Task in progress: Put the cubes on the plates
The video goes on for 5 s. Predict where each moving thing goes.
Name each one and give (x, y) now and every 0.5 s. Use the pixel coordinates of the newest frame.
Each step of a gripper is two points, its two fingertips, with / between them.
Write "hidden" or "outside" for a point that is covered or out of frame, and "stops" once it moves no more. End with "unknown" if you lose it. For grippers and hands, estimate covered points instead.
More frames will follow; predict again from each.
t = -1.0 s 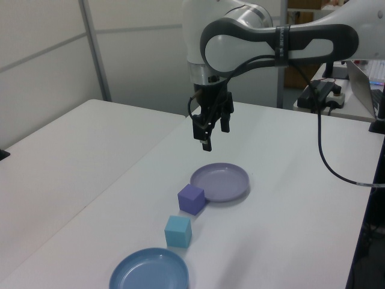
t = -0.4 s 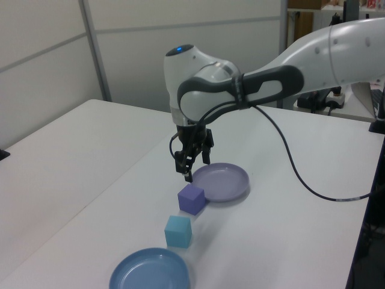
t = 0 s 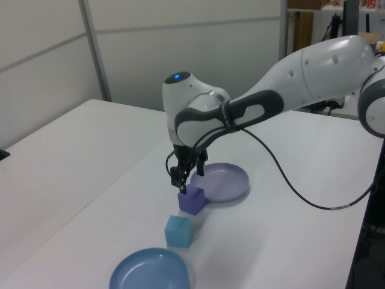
purple cube: (191, 199) (192, 200) (184, 200) (201, 173) (217, 176) (217, 176) (217, 176) (217, 176) (217, 176) (217, 176) hidden
light blue cube: (178, 232) (178, 232) (178, 232) (178, 232) (178, 232) (178, 232) (178, 232) (178, 231) (178, 232) (172, 222) (159, 249)
gripper: (201, 176)/(185, 192) (202, 185)/(187, 203) (190, 190)/(180, 201) (206, 165)/(196, 174) (222, 164)/(211, 176) (199, 175)/(187, 193) (180, 209)/(172, 233) (186, 209)/(178, 232) (188, 217)/(181, 238) (182, 212)/(177, 225) (168, 235)/(163, 251)

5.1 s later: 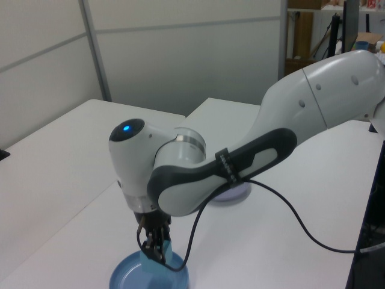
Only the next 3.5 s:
light blue cube: (156, 257) (159, 263) (155, 270) stops
gripper: (167, 243)/(162, 260) (164, 246)/(152, 273) (189, 184)/(165, 206) (226, 134)/(209, 151) (220, 130)/(202, 146) stops

